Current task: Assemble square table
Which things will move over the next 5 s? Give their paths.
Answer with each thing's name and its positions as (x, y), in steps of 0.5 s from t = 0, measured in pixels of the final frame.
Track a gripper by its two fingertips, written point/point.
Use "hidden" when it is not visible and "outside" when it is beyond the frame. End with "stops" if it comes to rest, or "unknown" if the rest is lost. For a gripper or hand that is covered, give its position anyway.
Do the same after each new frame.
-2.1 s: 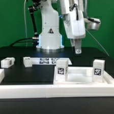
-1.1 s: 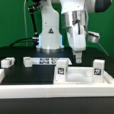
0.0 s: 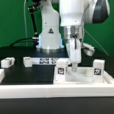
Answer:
white square tabletop with two legs: (80, 77) (80, 76) (80, 76) (79, 75) (74, 74) (73, 73) (70, 73) (68, 73) (69, 72) (73, 72) (71, 71)
gripper: (73, 68)/(74, 72) (74, 70)/(75, 74) (74, 71)/(75, 72) (74, 72)/(75, 72) (65, 69)/(65, 69) (62, 70)/(62, 70) (56, 70)/(57, 70) (51, 70)/(52, 70) (51, 72)/(52, 72) (50, 72)/(52, 72) (51, 74)/(52, 74)

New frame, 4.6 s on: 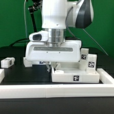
white square tabletop with two legs: (74, 72) (70, 71) (65, 70) (61, 70) (60, 69) (66, 71) (73, 74) (80, 75) (79, 76) stops
gripper: (51, 72)/(53, 72) (50, 74)/(52, 74) (51, 75)/(52, 74) (55, 76)/(55, 76) (61, 77)/(61, 77) (64, 77)/(64, 77) (75, 82)/(75, 81) (83, 84)/(83, 83) (79, 82)/(78, 78) (65, 66)/(64, 59) (55, 62)/(56, 57)

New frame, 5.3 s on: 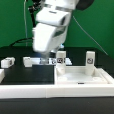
gripper: (47, 63)/(53, 58) (30, 62)/(43, 59) (29, 61)/(45, 59) (32, 62)/(47, 59) (32, 61)/(46, 59) (31, 61)/(45, 58) (23, 61)/(38, 59) (24, 62)/(38, 59) (21, 62)/(35, 59) (20, 64)/(34, 61) (22, 65)/(33, 63)

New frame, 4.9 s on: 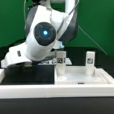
white table leg: (28, 62) (28, 62) (29, 59) (28, 55) (27, 53) (25, 53) (25, 54) (36, 56) (47, 57) (57, 56) (65, 59)
gripper: (20, 65)/(34, 63) (25, 65)/(31, 64) (26, 62)/(32, 60) (24, 55)/(30, 54) (23, 53)/(30, 52) (21, 53)/(28, 52) (19, 50)/(27, 50) (37, 53)/(46, 53) (41, 53)/(49, 53) (58, 49)/(67, 49) (59, 54)/(69, 54)

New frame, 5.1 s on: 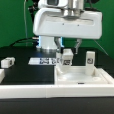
white table leg: (66, 60) (70, 60) (81, 59) (91, 59) (95, 61) (98, 63) (101, 64) (101, 66) (100, 67) (101, 68) (102, 67)
gripper: (63, 53)/(72, 53) (67, 52)/(77, 52) (81, 51)/(91, 51) (86, 51)/(95, 50) (94, 52)/(103, 52) (94, 53)/(103, 53) (99, 53)/(108, 53) (98, 55)/(106, 55) (98, 57)/(106, 57) (100, 58)/(109, 58) (100, 56)/(108, 57)

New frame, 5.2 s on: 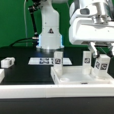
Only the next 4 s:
gripper: (99, 56)/(109, 57) (95, 56)/(113, 57) (94, 51)/(112, 52) (93, 55)/(111, 54) (91, 55)/(109, 54) (90, 59)/(109, 58) (94, 60)/(113, 59) (97, 60)/(108, 59) (98, 60)/(107, 59)

